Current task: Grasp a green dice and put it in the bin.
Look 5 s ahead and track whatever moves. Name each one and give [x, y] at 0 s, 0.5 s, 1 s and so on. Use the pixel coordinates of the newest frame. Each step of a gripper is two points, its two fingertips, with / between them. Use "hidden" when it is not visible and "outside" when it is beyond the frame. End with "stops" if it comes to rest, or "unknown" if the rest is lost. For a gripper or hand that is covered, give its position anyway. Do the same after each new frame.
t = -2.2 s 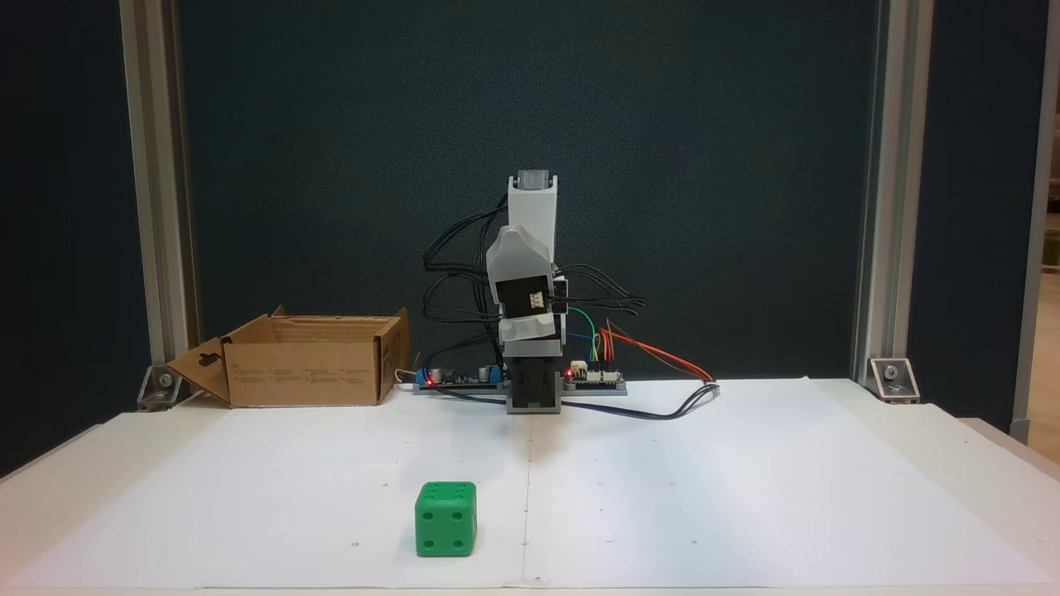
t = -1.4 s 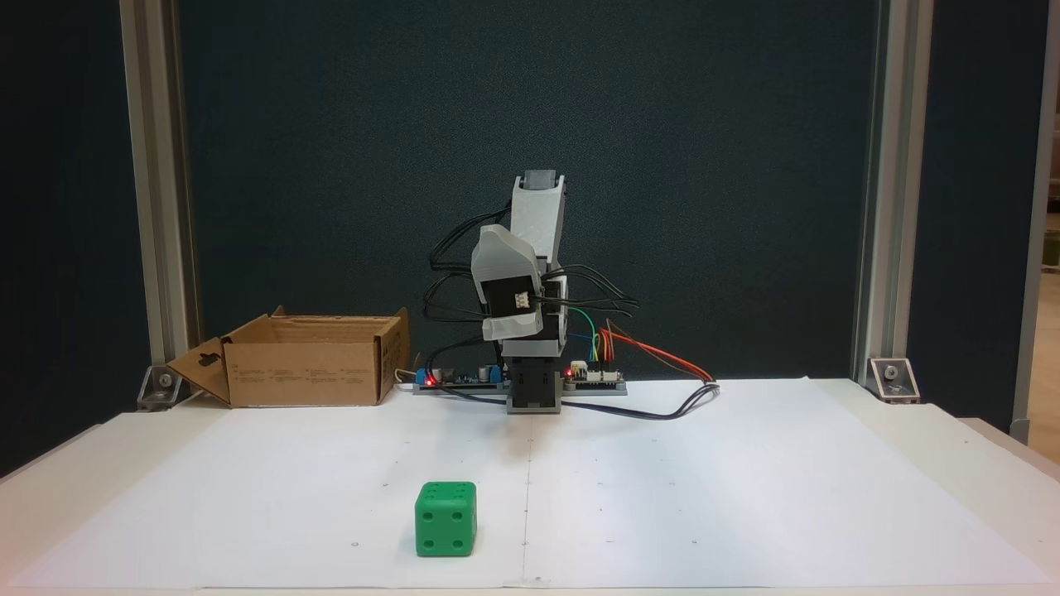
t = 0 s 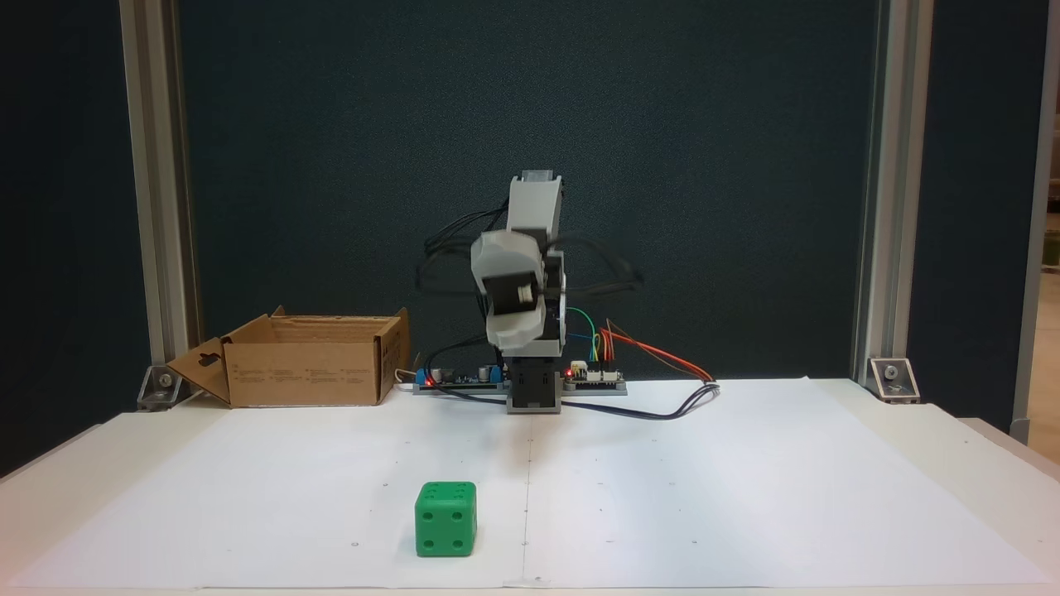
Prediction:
gripper: [501, 245]/[514, 319] [517, 256]/[531, 315] [507, 324]/[524, 333] [476, 342]/[485, 335] [469, 419]/[476, 395] [465, 460]/[473, 429] [458, 492]/[468, 459] [449, 507]/[466, 472] [447, 544]/[464, 502] [443, 553]/[462, 509] [443, 576]/[462, 527]

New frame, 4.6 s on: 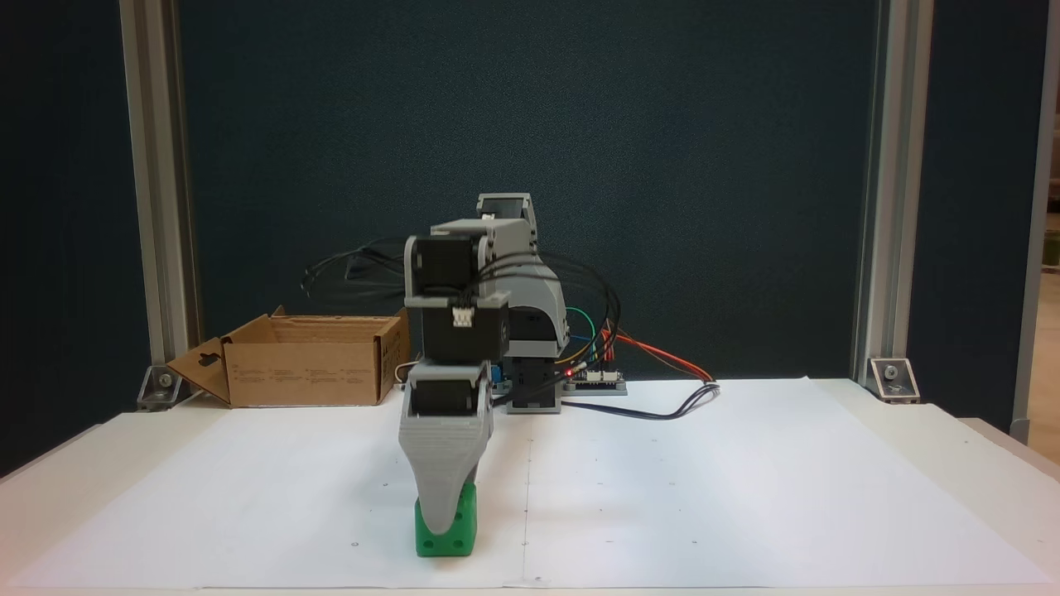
green dice: [446, 518] [446, 518] [446, 518] [446, 511] [458, 441] [433, 338] [353, 260] [304, 256] hidden hidden hidden
gripper: [443, 560]/[462, 514] [440, 577]/[460, 529] [433, 587]/[454, 540] [441, 579]/[451, 557] [450, 509]/[459, 491] [517, 371]/[516, 372] [315, 269]/[341, 285] [265, 244]/[292, 257] [289, 321]/[315, 324] [261, 311]/[310, 323] [217, 155]/[274, 208]

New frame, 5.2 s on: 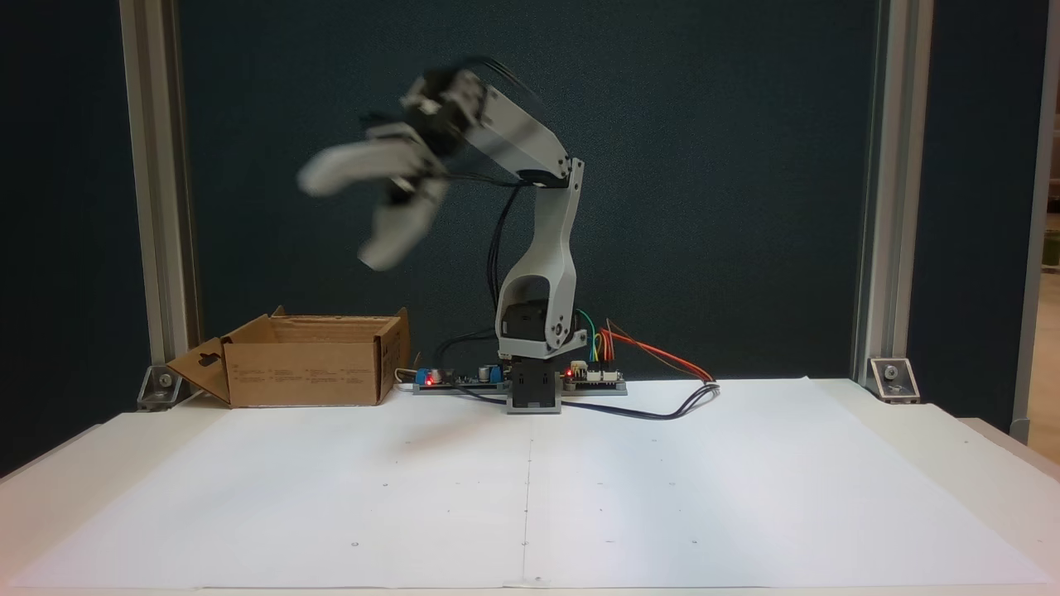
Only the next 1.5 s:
gripper: [306, 198]/[356, 252] [516, 284]/[524, 340] [505, 297]/[514, 363] [511, 251]/[516, 323]

